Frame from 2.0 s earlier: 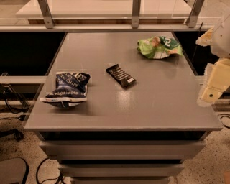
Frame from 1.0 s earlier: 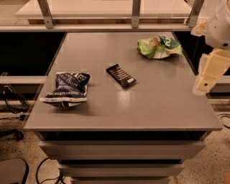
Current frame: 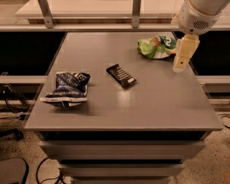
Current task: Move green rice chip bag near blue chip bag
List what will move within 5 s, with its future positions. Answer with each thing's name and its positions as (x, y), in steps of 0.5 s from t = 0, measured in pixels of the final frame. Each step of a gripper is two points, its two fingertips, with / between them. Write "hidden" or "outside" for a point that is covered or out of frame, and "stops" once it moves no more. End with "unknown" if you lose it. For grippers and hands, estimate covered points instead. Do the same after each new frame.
green rice chip bag: (160, 47) (160, 47) (160, 47) (160, 47) (160, 47) (160, 47) (160, 47) (160, 48) (160, 50) (157, 48) (154, 46)
robot gripper with cream fingers: (178, 70)/(172, 22) (169, 64)/(165, 22) (160, 61)/(157, 25) (159, 61)/(155, 24) (158, 62)/(154, 24) (159, 63)/(155, 26) (159, 65)/(155, 30) (158, 64)/(154, 38) (155, 59)/(153, 44) (153, 55)/(150, 42) (152, 50)/(148, 39)

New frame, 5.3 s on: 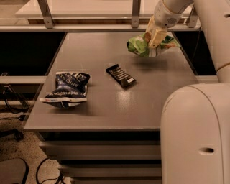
green rice chip bag: (152, 45) (148, 39) (145, 34) (133, 32) (127, 32) (112, 34) (100, 38) (92, 42) (85, 46) (81, 49) (77, 51)
robot gripper with cream fingers: (151, 48)/(146, 37) (147, 42)/(142, 31) (145, 36)/(139, 24) (133, 34)/(126, 22) (128, 35)/(120, 23) (115, 36)/(105, 25) (103, 39)/(93, 28) (96, 43)/(84, 32) (91, 47)/(78, 36) (86, 50)/(72, 39) (80, 51)/(65, 40)

